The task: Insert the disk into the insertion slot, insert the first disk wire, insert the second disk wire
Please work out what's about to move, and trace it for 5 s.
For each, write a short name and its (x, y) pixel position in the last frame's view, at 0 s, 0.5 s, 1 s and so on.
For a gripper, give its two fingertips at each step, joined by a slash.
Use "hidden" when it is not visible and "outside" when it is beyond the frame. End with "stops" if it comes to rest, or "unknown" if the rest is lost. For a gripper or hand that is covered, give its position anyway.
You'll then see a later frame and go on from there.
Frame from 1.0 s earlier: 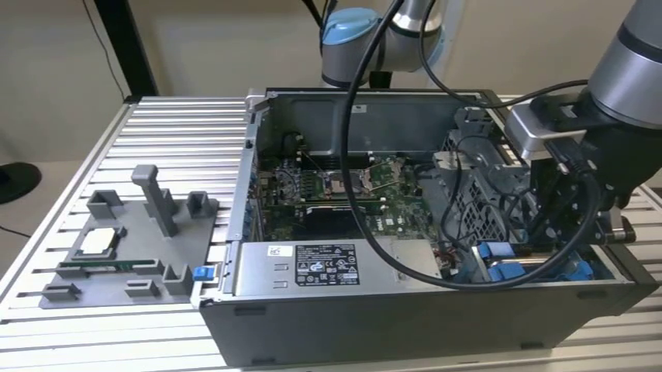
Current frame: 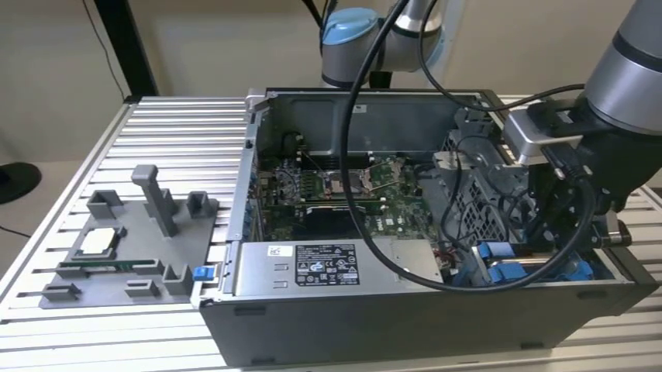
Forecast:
gripper: (536, 238)/(536, 238) (535, 239)/(535, 239) (535, 237)/(535, 237) (537, 236)/(537, 236) (535, 235)/(535, 235) (534, 237)/(534, 237) (532, 240)/(532, 240) (531, 241)/(531, 241) (531, 241)/(531, 241) (519, 205)/(555, 267) (527, 193)/(566, 256)

